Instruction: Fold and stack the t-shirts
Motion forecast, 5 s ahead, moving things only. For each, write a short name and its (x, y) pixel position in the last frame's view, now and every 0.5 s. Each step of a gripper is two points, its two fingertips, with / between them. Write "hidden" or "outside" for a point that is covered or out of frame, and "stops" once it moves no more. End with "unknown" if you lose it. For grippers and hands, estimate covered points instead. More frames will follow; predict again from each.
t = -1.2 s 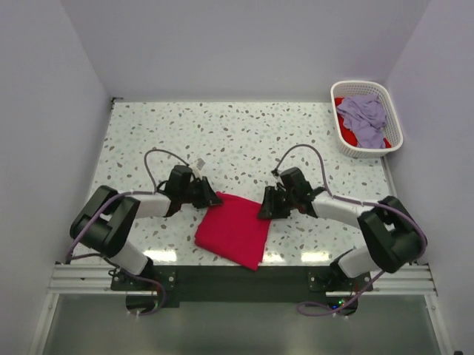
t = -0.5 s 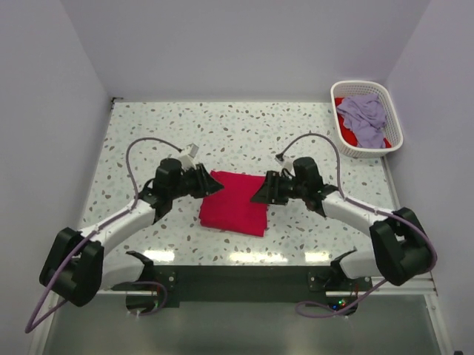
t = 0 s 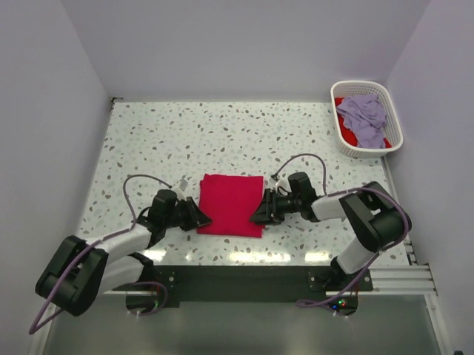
folded red t-shirt: (231, 205) (231, 205) (231, 205) (232, 204) (232, 204) (232, 204) (232, 204) (232, 204) (262, 202) (313, 192) (343, 189)
robot's left gripper: (209, 221)/(211, 220) (198, 213)/(205, 211) (201, 217)/(205, 215) (202, 224)/(204, 224) (209, 177)/(213, 174) (198, 182)/(200, 181) (160, 150)/(180, 145) (139, 162)/(165, 156) (137, 165)/(164, 159) (144, 164)/(171, 161) (146, 165)/(173, 162)
robot's right gripper: (250, 220)/(255, 222) (220, 219)/(226, 220) (208, 231)/(215, 233) (217, 225)/(225, 225) (244, 170)/(251, 172) (248, 176)/(255, 179) (258, 191)/(271, 192) (255, 205)/(265, 205) (287, 201)/(287, 201) (347, 182)/(347, 182) (366, 178)/(378, 177)

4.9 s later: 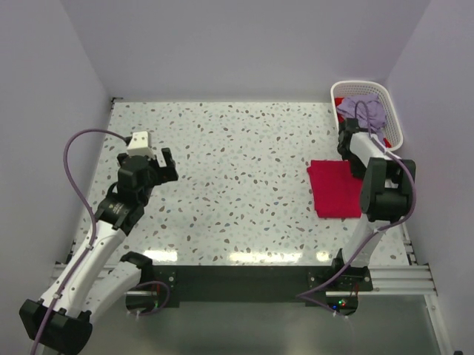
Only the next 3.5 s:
folded red t-shirt: (343, 189) (343, 189) (343, 189) (354, 186) (363, 183) stops
robot's left gripper: (146, 165)/(173, 162) (146, 165)/(174, 162) (146, 166)/(174, 163) (146, 166)/(174, 163) (147, 167)/(174, 164) (147, 167)/(174, 165) (143, 171)/(170, 168) (113, 174)/(143, 166)
robot's right gripper: (369, 180)/(378, 180) (314, 183)/(331, 181) (313, 192)/(321, 191) (329, 191)/(329, 191) (342, 187)/(342, 187) (344, 187)/(345, 186) (325, 168)/(349, 170) (362, 173)/(396, 182)

